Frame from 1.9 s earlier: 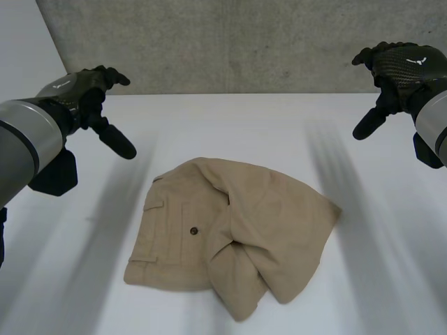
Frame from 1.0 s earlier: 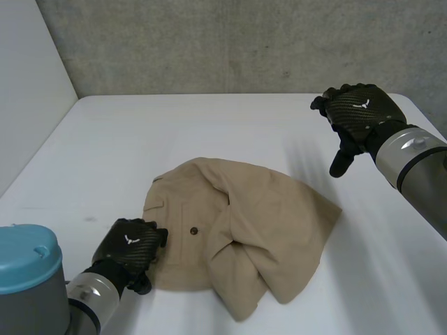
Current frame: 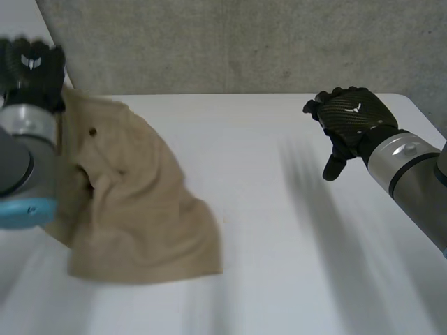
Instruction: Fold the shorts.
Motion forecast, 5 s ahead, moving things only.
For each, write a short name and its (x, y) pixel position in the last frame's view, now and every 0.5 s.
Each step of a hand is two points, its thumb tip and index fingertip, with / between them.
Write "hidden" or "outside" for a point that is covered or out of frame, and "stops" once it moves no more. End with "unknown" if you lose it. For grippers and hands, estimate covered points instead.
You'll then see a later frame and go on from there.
khaki shorts: (126, 198) (192, 218) (198, 221) (205, 224) (208, 223) (199, 218) (195, 222) (190, 218) (201, 132) (216, 112) (226, 148)
left robot hand: (61, 101)/(61, 70) (278, 213)/(316, 170) (229, 235)/(254, 199) (179, 258)/(192, 229) (136, 256)/(138, 234) (134, 176)/(138, 157) (140, 161)/(145, 147) (139, 179)/(145, 166) outside (150, 143)/(156, 126) (149, 178)/(158, 156)
right robot hand: (328, 177)/(305, 110) (360, 147)/(350, 76) (345, 172)/(332, 119) (330, 198)/(314, 163) (329, 201)/(313, 181) (334, 165)/(317, 134) (290, 241)/(269, 187) (272, 253)/(255, 208) outside (296, 152)/(286, 127) (307, 172)/(298, 149)

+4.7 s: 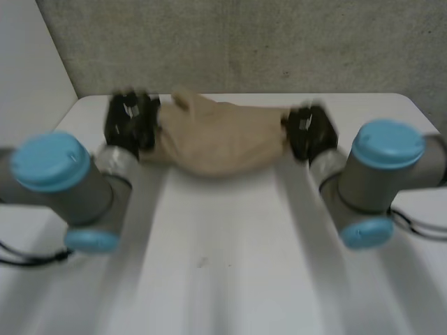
khaki shorts: (220, 135) (229, 156) (239, 176) (240, 175) (240, 175) (239, 174) (238, 211) (241, 196) (246, 177) (250, 171) (249, 176)
left robot hand: (150, 143)/(156, 126) (149, 201)/(159, 176) (147, 260)/(162, 226) (149, 235)/(160, 209) (156, 225)/(165, 205) (140, 237)/(149, 218) (135, 271)/(148, 247) (159, 188)/(168, 170) (170, 147)/(176, 128) (171, 144)/(178, 105) (167, 179)/(176, 119)
right robot hand: (296, 152)/(286, 127) (314, 185)/(305, 163) (331, 217)/(324, 200) (329, 221)/(323, 204) (328, 224)/(322, 208) (334, 213)/(325, 196) (351, 236)/(333, 216) (338, 189)/(325, 170) (330, 161)/(321, 139) (331, 167)/(323, 127) (334, 195)/(326, 151)

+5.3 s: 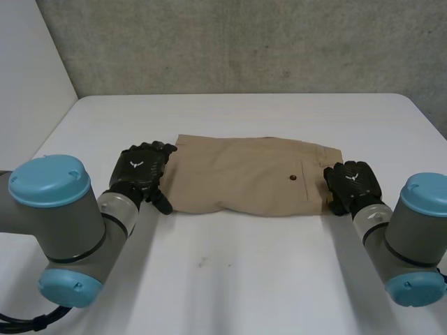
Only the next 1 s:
khaki shorts: (249, 176) (283, 186) (255, 193)
left robot hand: (168, 211)/(174, 149) (165, 206)/(170, 143) (174, 151)/(177, 82)
right robot hand: (333, 208)/(328, 183) (392, 181)/(382, 156) (291, 176)/(265, 126)

